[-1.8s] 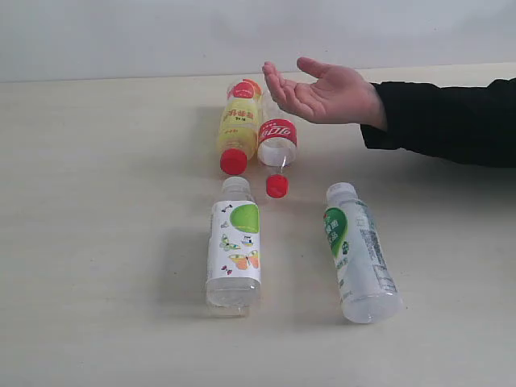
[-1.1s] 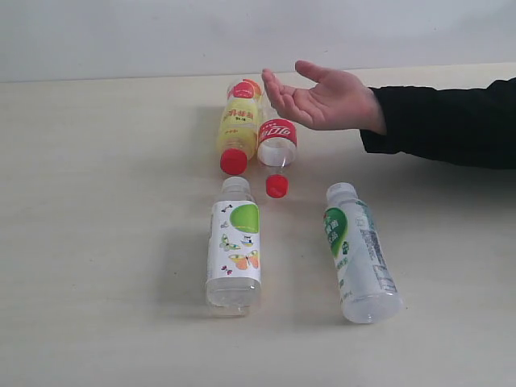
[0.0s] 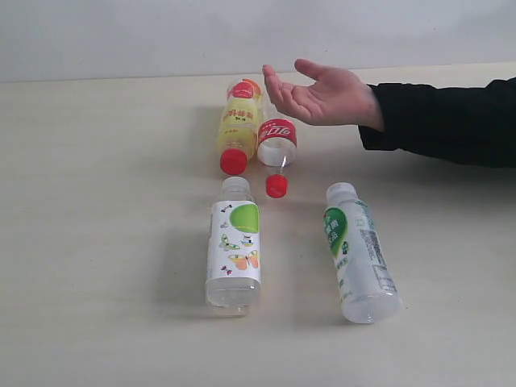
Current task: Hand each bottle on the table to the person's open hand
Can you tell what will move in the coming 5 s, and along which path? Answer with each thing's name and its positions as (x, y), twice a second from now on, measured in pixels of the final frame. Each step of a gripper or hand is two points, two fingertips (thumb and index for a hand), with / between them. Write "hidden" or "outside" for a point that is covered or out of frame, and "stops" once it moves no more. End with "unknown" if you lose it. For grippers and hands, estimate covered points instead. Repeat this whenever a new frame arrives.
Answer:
clear bottle with butterfly label: (234, 246) (234, 246) (234, 246) (234, 246) (234, 246) (234, 246) (255, 199) (291, 121) (309, 77) (305, 79) (308, 75)
person's hand: (297, 63)/(265, 66) (297, 62)/(266, 65) (297, 62)/(266, 64) (297, 62)/(265, 64) (296, 63)/(265, 64) (295, 64)/(265, 66) (295, 65)/(264, 68) (296, 67)/(264, 70) (296, 68)/(264, 74) stops
robot's left gripper: outside (27, 65)/(27, 65) outside (150, 178)/(150, 178) (198, 203)/(246, 209) (199, 224)/(267, 234) (207, 241)/(260, 248) (229, 161)/(283, 164) (286, 70)/(338, 50) (291, 83)/(333, 61) (293, 76)/(334, 52)

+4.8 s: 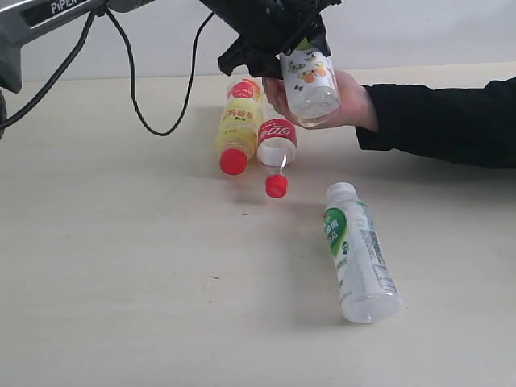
clear bottle with butterfly label: (308, 76) (308, 74) (315, 73) (377, 71) (498, 61) hidden hidden hidden hidden hidden hidden
white bottle with green label: (359, 253) (359, 253) (359, 253) (359, 253) (359, 253) (359, 253) (359, 253) (359, 253) (359, 253) (359, 253) (349, 234)
person's hand: (297, 69)/(265, 78) (300, 69)/(264, 75) (311, 69)/(272, 73) (374, 62)/(336, 69) (493, 42)/(446, 56) outside outside outside outside (290, 67)/(260, 69) outside
robot's left gripper: (293, 77)/(334, 54) (287, 75)/(343, 42) (273, 39)/(341, 7) (282, 46)/(286, 46) (422, 94)/(424, 95) (471, 138)/(473, 138) (373, 239)/(378, 240) (316, 225)/(395, 233) (336, 253)/(413, 259) (335, 265)/(406, 273) (314, 277)/(368, 290)

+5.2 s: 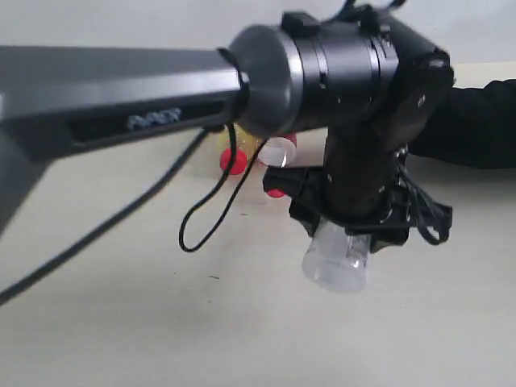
white bottle with green label: (344, 224) (318, 53) (307, 75) (304, 79) (302, 83) (305, 83) (427, 61) hidden hidden hidden hidden
person's hand: outside (292, 70)/(260, 73) (292, 73)/(259, 81) (295, 73)/(260, 86) (298, 74)/(261, 90) (307, 71)/(267, 83) (439, 50)/(386, 64) outside (502, 2)/(456, 39) (449, 33)/(404, 65) (360, 85)/(319, 108)
robot's left gripper: (317, 235)/(375, 252) (289, 56)/(351, 44) (288, 80)/(337, 66) (280, 100)/(320, 81) (283, 102)/(332, 76) (287, 99)/(349, 68) (248, 121)/(301, 115) (324, 131)/(325, 131) (221, 109)/(222, 110) (72, 83)/(73, 84) (161, 79)/(162, 79)

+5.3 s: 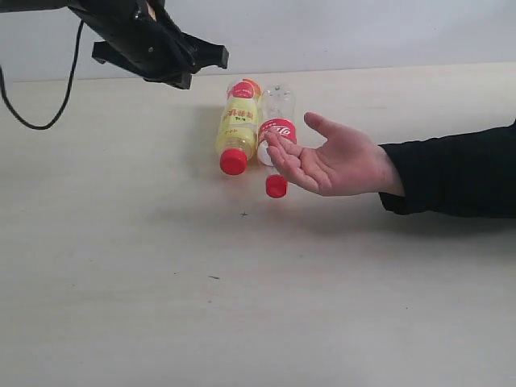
yellow bottle with red cap: (239, 125) (239, 125) (239, 125) (239, 125) (237, 125) (231, 126) (247, 121) (269, 116) (301, 115) (323, 131) (309, 144)
person's hand: (306, 116)/(268, 134) (306, 113)/(269, 130) (306, 111)/(270, 127) (306, 112)/(271, 127) (306, 113)/(269, 129) (305, 115)/(266, 133) (306, 116)/(267, 136) (306, 119)/(268, 139) (307, 121)/(268, 141) (311, 122)/(266, 142) (317, 123)/(266, 143)
robot's left gripper: (191, 83)/(193, 83) (204, 79)/(242, 82) (213, 100)/(258, 103) (217, 114)/(262, 118) (217, 111)/(261, 116) (217, 127)/(259, 132) (213, 123)/(249, 128) (209, 80)/(253, 87) (290, 117)/(346, 111) (308, 140)/(360, 129) (283, 143)/(349, 132)

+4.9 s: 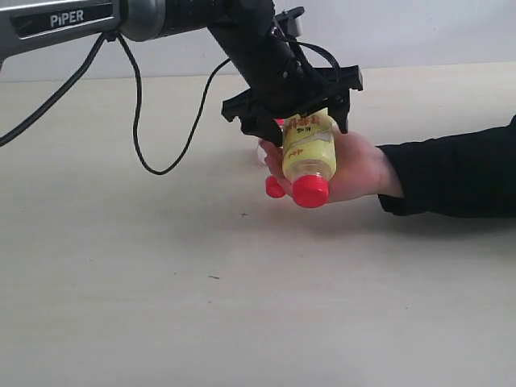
yellow bottle with red cap: (309, 143) (312, 146) (465, 128) hidden hidden hidden hidden hidden hidden hidden hidden
clear cola bottle with red label: (277, 136) (277, 136) (277, 136) (277, 136) (280, 135) (284, 132) (287, 131) (289, 130) (286, 122) (281, 97) (299, 94)
person's hand: (316, 121)/(263, 143) (322, 131)/(278, 143) (484, 121)/(424, 148) outside outside outside outside outside (368, 147)/(345, 168) (322, 128)/(290, 144) (297, 117)/(259, 131)
robot's left gripper: (286, 142)/(349, 131) (252, 121)/(318, 116) (234, 120)/(299, 126) (226, 135)/(268, 143) (273, 116)/(326, 114) (276, 115)/(326, 118) (285, 122)/(334, 128) (279, 147)/(316, 156) (274, 148)/(309, 157) (265, 119)/(305, 128) (271, 117)/(323, 117)

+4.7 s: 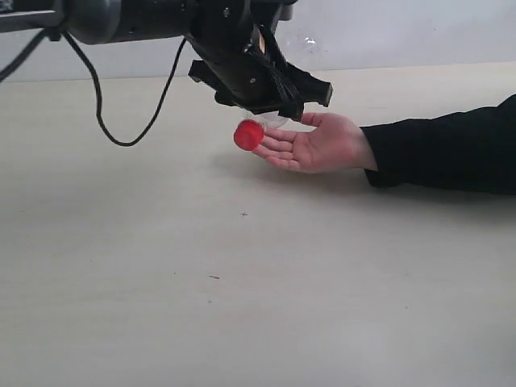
clear cola bottle with red label: (280, 85) (308, 98) (321, 111) (308, 122) (309, 132) (313, 124) (314, 100) (318, 93) (333, 98) (413, 81) (514, 61)
person's hand: (297, 118)/(260, 131) (298, 117)/(258, 131) (298, 117)/(259, 131) (299, 117)/(261, 132) (305, 116)/(266, 133) (310, 110)/(273, 127) (313, 100)/(271, 117) (314, 96)/(261, 114) (325, 100)/(279, 117) (348, 96)/(306, 111) outside
robot's left gripper: (260, 106)/(303, 115) (301, 113)/(356, 109) (316, 144)/(365, 138) (294, 150)/(339, 144) (293, 145)/(351, 136) (290, 129)/(327, 120) (304, 100)/(342, 89) (305, 95)/(346, 83) (294, 99)/(345, 82) (297, 41)/(312, 42) (48, 194)/(49, 194)

